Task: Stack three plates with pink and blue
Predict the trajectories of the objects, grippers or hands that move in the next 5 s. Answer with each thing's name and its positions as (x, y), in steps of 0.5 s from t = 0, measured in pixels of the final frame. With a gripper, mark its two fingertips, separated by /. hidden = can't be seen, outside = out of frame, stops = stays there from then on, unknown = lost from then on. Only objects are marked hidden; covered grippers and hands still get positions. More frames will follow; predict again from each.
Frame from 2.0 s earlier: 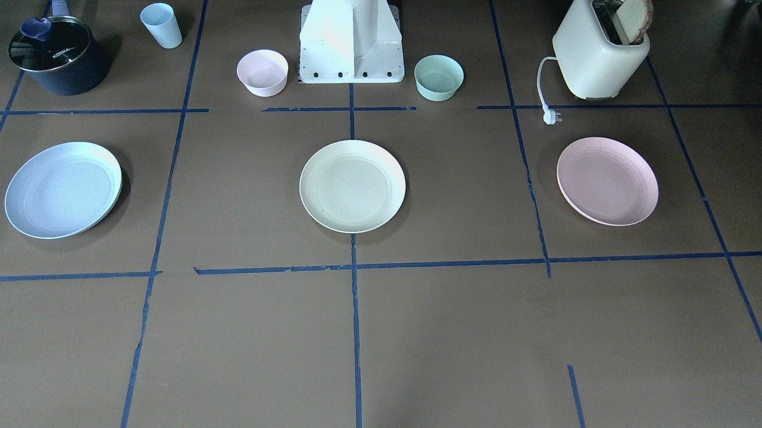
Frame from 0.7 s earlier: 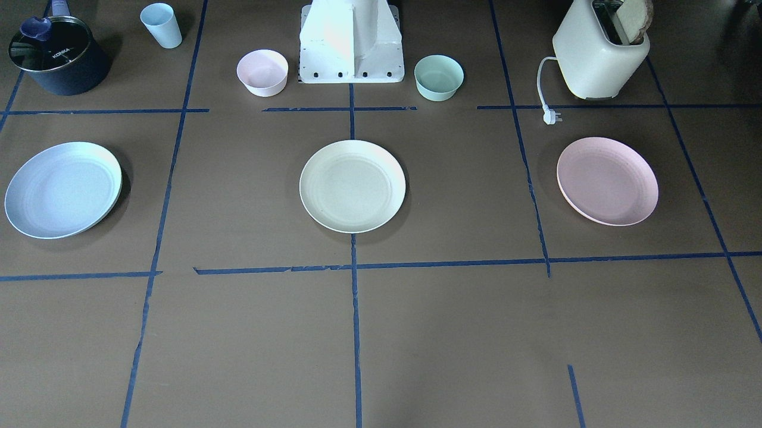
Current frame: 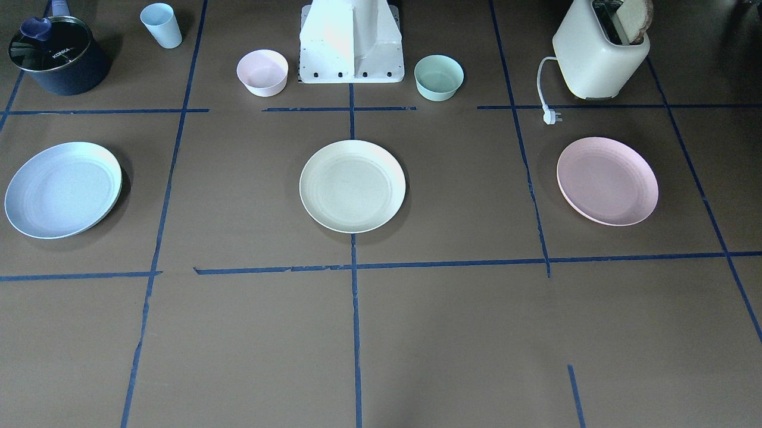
pink plate: (607, 181) (607, 181) (607, 181) (597, 182) (575, 185) (553, 189) (483, 186) (408, 183) (358, 181) (352, 183) (351, 183)
robot's left gripper: outside (727, 180)/(688, 176) (674, 191)/(639, 188) (654, 189)/(638, 188) (630, 177)/(628, 177) (599, 191)/(598, 190) (509, 206)/(507, 205) (421, 188)/(419, 188) (397, 173)/(395, 172) (432, 175)/(398, 172) (557, 192)/(513, 183)

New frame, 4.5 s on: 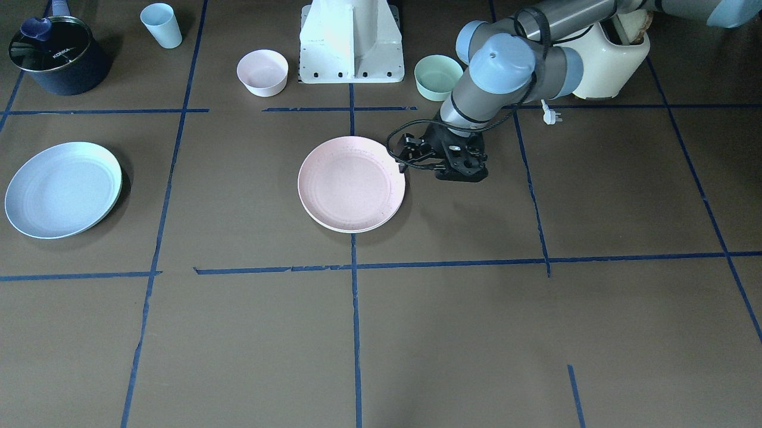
light blue plate: (63, 190) (63, 190) (63, 190) (63, 190) (63, 190) (65, 191) (68, 193) (72, 195) (81, 190) (119, 179) (223, 181)
robot's left gripper: (438, 175)/(402, 172) (565, 193)/(520, 183) (745, 186)/(698, 174) outside/(748, 145) outside/(752, 137) outside/(753, 137) outside/(754, 136) stops
robot's right gripper: outside outside outside outside (1, 185)/outside (24, 191)/outside (30, 205)/(2, 210) (22, 209)/(20, 209) (28, 203)/(27, 204) (55, 197)/(54, 198) (156, 197)/(155, 198)

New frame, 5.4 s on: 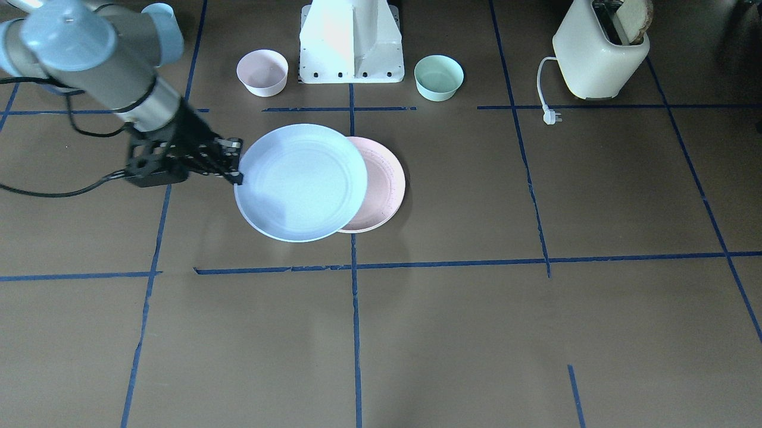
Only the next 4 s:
light blue plate: (300, 182) (323, 182) (346, 182) stops
robot's left gripper: outside/(759, 130) outside/(759, 130) outside/(759, 130) outside/(761, 131) outside outside outside stops
robot's right gripper: (258, 182)/(256, 182) (310, 168)/(308, 168) (316, 167)/(295, 169) (282, 186)/(237, 191) (105, 232)/(51, 245) outside outside stops

